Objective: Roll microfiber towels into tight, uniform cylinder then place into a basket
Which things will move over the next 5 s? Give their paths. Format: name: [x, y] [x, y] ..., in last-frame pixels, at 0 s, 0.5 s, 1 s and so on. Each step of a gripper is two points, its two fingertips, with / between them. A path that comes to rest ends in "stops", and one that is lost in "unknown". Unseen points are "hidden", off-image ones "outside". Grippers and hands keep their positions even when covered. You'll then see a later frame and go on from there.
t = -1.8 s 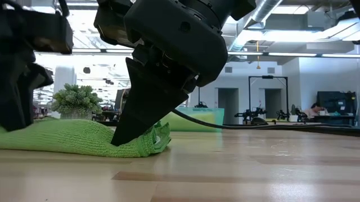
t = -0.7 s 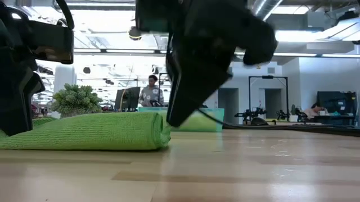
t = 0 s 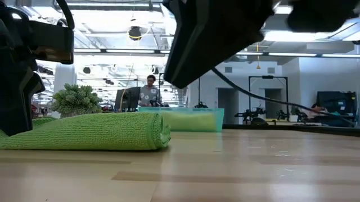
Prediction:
green microfiber towel: [78, 132] [78, 132] [78, 132] [77, 134] [76, 135] [75, 134] [73, 133] [72, 133] [72, 133] [70, 133] [57, 132]
robot's left gripper: [12, 150]/[7, 151] [12, 150]/[7, 151] [12, 150]/[7, 151] [12, 150]/[7, 151] [20, 140]/[14, 141] [16, 121]/[7, 122] outside outside [12, 125]/outside [8, 143]/outside outside
robot's right gripper: [171, 91]/[163, 84] [145, 95]/[128, 81] [136, 110]/[121, 95] [137, 137]/[126, 119] [140, 154]/[135, 139] [143, 166]/[142, 162] [142, 165]/[141, 162] [139, 165]/[139, 162] [139, 165]/[139, 162] [134, 162]/[134, 159] [125, 154]/[125, 151]

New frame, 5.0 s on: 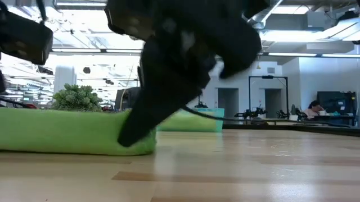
green microfiber towel: [57, 132] [49, 130] [43, 131] [39, 133] [33, 128] [29, 122] [40, 124] [62, 125] [80, 127] [79, 131] [76, 129]
robot's right gripper: [125, 154]/[125, 151] [100, 123]/[105, 126] [100, 151]/[105, 152] [99, 150]/[107, 150] [138, 136]/[142, 138] [69, 59]/[84, 70] [70, 57]/[84, 68] [85, 66]/[94, 75] [115, 105]/[119, 106] [131, 128]/[135, 127] [132, 146]/[138, 144]

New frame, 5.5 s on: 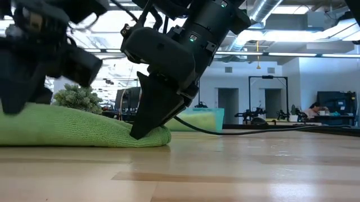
robot's left gripper: [7, 133]/[6, 119] [55, 67]/[51, 50] [33, 112]/[20, 98] [36, 131]/[33, 127] [29, 148]/[27, 147] [26, 148]/[24, 147] [26, 148]/[23, 147] [28, 148]/[26, 146] stops
robot's right gripper: [134, 147]/[139, 145] [134, 147]/[140, 146] [134, 148]/[140, 146] [134, 148]/[139, 148] [133, 148]/[138, 148] [162, 119]/[164, 121] [210, 103]/[206, 101] [226, 86]/[223, 88] [174, 49]/[177, 62] [145, 82]/[156, 102] [131, 125]/[145, 141]

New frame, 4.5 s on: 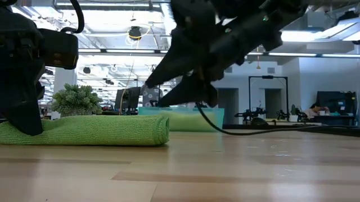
green microfiber towel: [80, 131] [80, 131] [83, 130] [84, 129] [85, 129] [86, 128] [85, 128] [83, 128] [83, 131] [97, 124] [117, 112]
robot's left gripper: [30, 148]/[27, 145] [30, 147]/[27, 145] [37, 126]/[31, 120] [52, 84]/[48, 77] [46, 105]/[42, 102] [29, 112]/[21, 108] [64, 96]/[59, 81] [49, 119]/[49, 108] [42, 139]/[45, 127] [56, 126]/[56, 125] [84, 99]/[84, 98]
robot's right gripper: [145, 82]/[156, 102] [131, 125]/[145, 141] [140, 142]/[146, 148] [143, 146]/[146, 149] [145, 147]/[146, 149] [145, 147]/[147, 149] [145, 147]/[147, 149] [145, 148]/[146, 149] [145, 148]/[146, 149] [140, 142]/[142, 144] [156, 129]/[157, 129]

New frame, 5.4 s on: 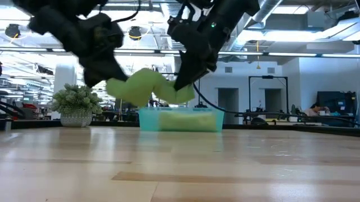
green microfiber towel: [150, 88] [166, 94] [182, 100] [188, 112] [188, 119] stops
robot's left gripper: [124, 84]/[125, 84] [149, 73]/[149, 73] [167, 91]/[167, 91] [168, 104]/[168, 104] [167, 109]/[168, 109] [166, 111]/[169, 110] [160, 97]/[163, 96] [144, 69]/[146, 67] [110, 52]/[108, 45] [89, 38]/[84, 30] [86, 35]/[86, 35]
robot's right gripper: [171, 92]/[171, 92] [190, 83]/[191, 83] [202, 91]/[203, 91] [204, 109]/[204, 109] [205, 111]/[206, 110] [203, 111]/[207, 109] [203, 98]/[207, 96] [230, 73]/[233, 74] [255, 39]/[253, 46] [282, 16]/[277, 25] [294, 30]/[287, 39]

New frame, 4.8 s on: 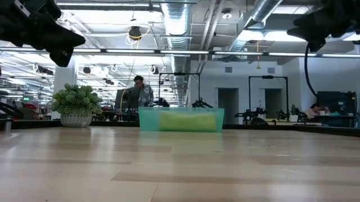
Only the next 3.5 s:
robot's left gripper: [85, 39]/[84, 38] [89, 38]/[89, 38] [92, 40]/[92, 40] [93, 45]/[93, 45] stops
robot's right gripper: [291, 21]/[284, 31] [291, 44]/[285, 51] [287, 53]/[282, 61] stops

